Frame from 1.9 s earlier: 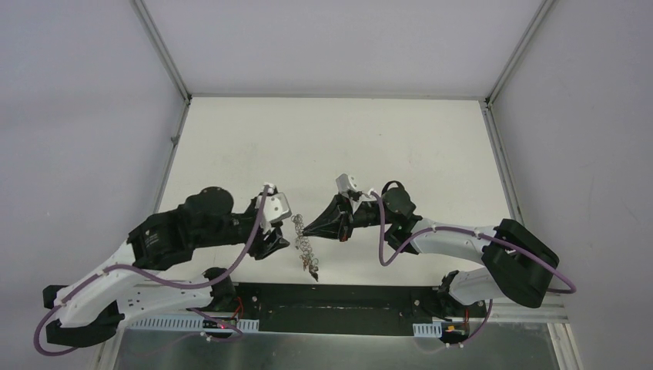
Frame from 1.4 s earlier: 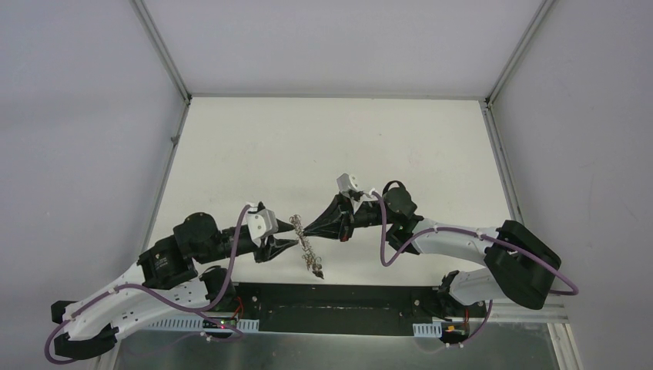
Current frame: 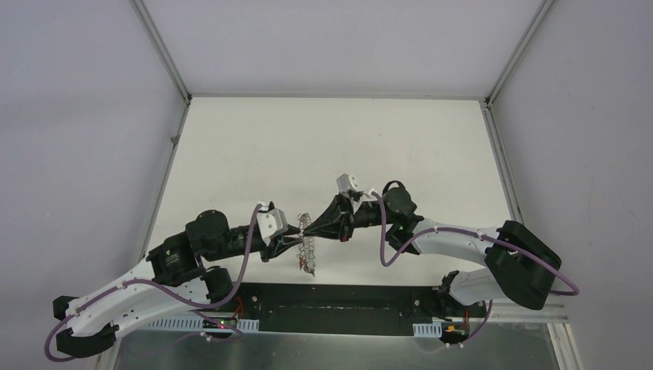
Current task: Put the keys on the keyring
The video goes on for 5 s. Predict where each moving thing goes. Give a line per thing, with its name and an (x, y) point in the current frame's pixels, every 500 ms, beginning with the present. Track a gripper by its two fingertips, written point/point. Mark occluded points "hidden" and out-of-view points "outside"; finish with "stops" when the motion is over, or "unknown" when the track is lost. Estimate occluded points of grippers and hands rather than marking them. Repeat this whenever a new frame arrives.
robot's left gripper: (302, 231)/(304, 239) (299, 233)/(301, 239) (302, 231)/(304, 236) (302, 233)/(303, 233) (298, 228)/(298, 228) (296, 229)/(296, 229) (295, 233)/(295, 233) (295, 233)/(295, 233) (285, 219)/(292, 234) (283, 228)/(288, 240) (289, 235)/(290, 240)
robot's right gripper: (303, 231)/(303, 231) (303, 231)/(303, 231) (303, 231)/(303, 231) (303, 233)/(302, 227) (308, 236)/(305, 216) (303, 231)/(301, 216) (297, 230)/(295, 223) (293, 228)/(292, 228) stops

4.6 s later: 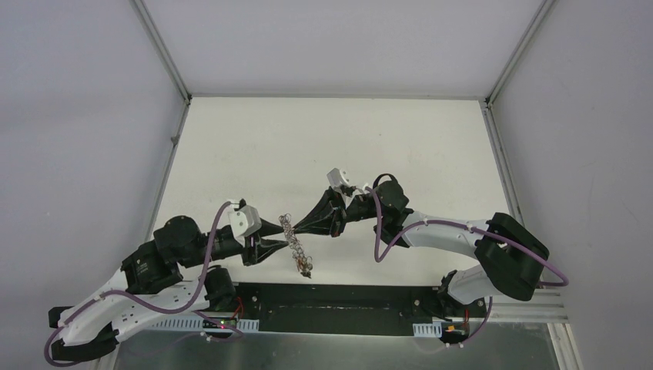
large metal keyring with tagged keys: (294, 243) (296, 240) (300, 236) (299, 244) (299, 242) (299, 235) (287, 205) (308, 187) (342, 179) stops
key with green tag: hidden hidden (311, 247) hidden hidden hidden hidden (287, 204) (310, 186) stops
robot's left gripper: (285, 230)/(289, 241) (290, 236)/(291, 240) (297, 239)/(297, 239) (286, 231)/(290, 242) (272, 216)/(289, 248) (271, 214)/(290, 242) (271, 213)/(292, 236) (277, 215)/(298, 237) (287, 216)/(308, 236) (306, 216)/(328, 237) (278, 199)/(305, 208)
robot's right gripper: (292, 229)/(292, 229) (292, 228)/(292, 228) (293, 229)/(293, 228) (293, 229)/(293, 229) (296, 228)/(296, 227) (296, 222)/(296, 222) (284, 185)/(284, 184) (321, 166)/(321, 166) (366, 161)/(372, 160) (376, 163)/(392, 159) (395, 171)/(418, 169)

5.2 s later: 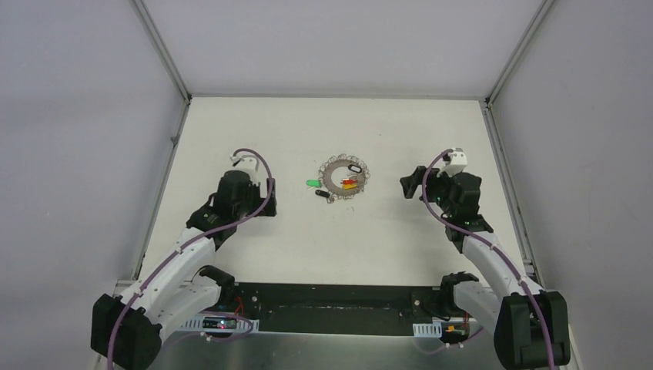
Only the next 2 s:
robot's left gripper: (248, 198)/(277, 200) (227, 197)/(256, 197) (234, 180)/(262, 184) (238, 171)/(264, 175) (235, 173)/(262, 176)
robot's right gripper: (402, 178)/(428, 178) (414, 193)/(442, 194) (418, 183)/(446, 186) (422, 182)/(450, 185) (427, 174)/(455, 180)

